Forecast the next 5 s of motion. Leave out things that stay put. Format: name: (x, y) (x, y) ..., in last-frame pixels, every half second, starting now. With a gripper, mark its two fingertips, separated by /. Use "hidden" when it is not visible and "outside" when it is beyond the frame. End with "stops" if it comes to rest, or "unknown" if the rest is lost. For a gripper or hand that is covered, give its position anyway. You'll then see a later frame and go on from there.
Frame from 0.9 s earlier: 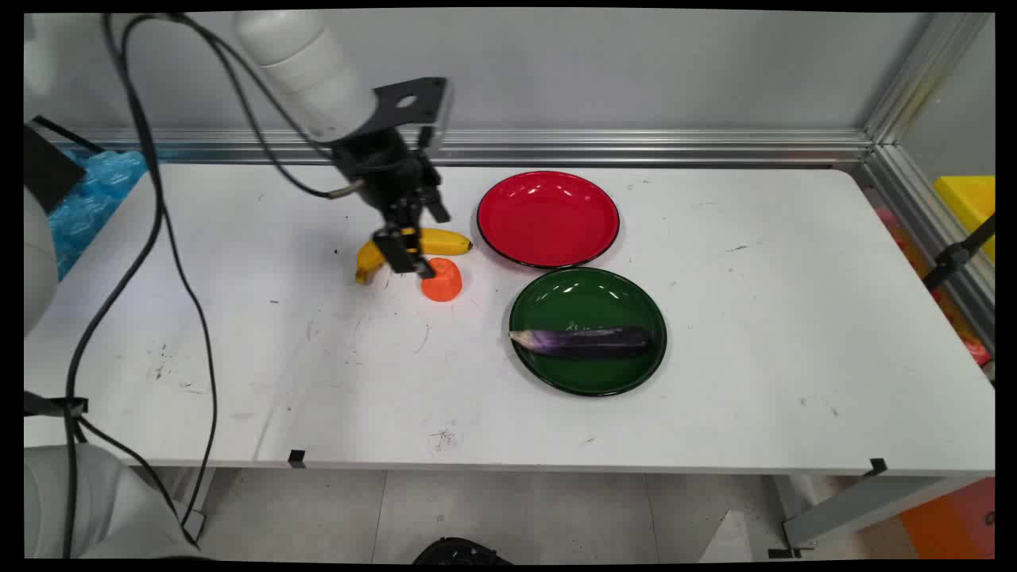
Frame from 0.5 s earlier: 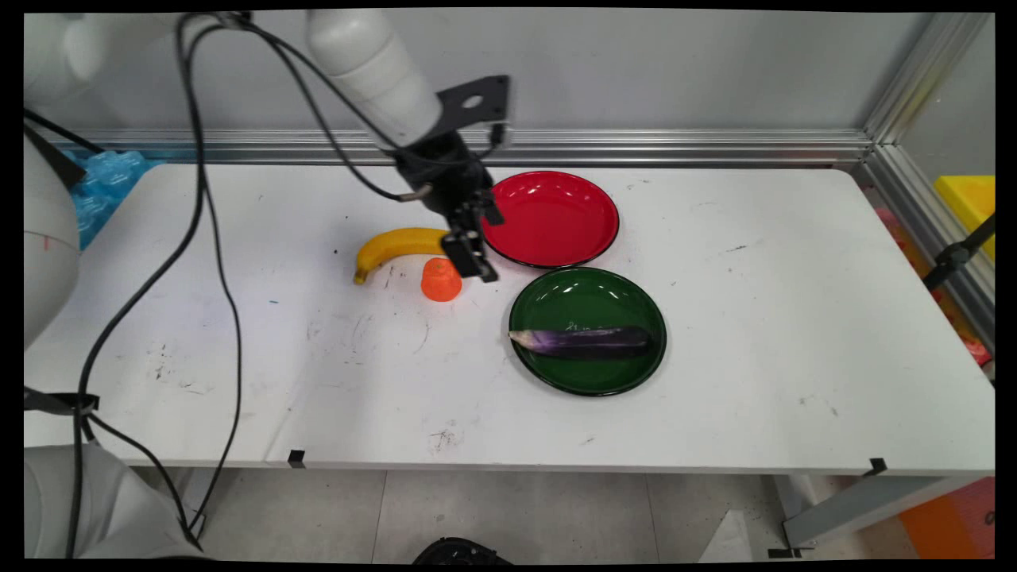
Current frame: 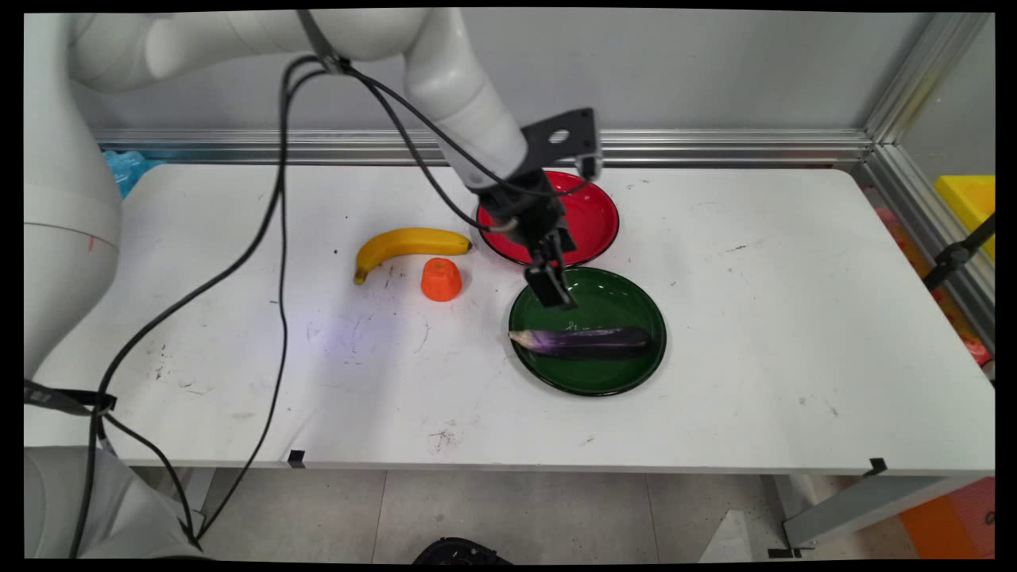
purple eggplant: (585, 343) (585, 343) (585, 343) (585, 343) (586, 332) (589, 302) (557, 272) (487, 274) (437, 290) (420, 304) (425, 311)
robot gripper: (566, 307)/(569, 248) (593, 335)/(594, 278) (597, 361)/(596, 302) (590, 367)/(590, 320) (590, 350)/(590, 317) (593, 318)/(593, 289) (557, 286)/(560, 259) (484, 288)/(492, 260) (434, 304)/(443, 276) (416, 317)/(426, 290) (422, 324)/(431, 297)

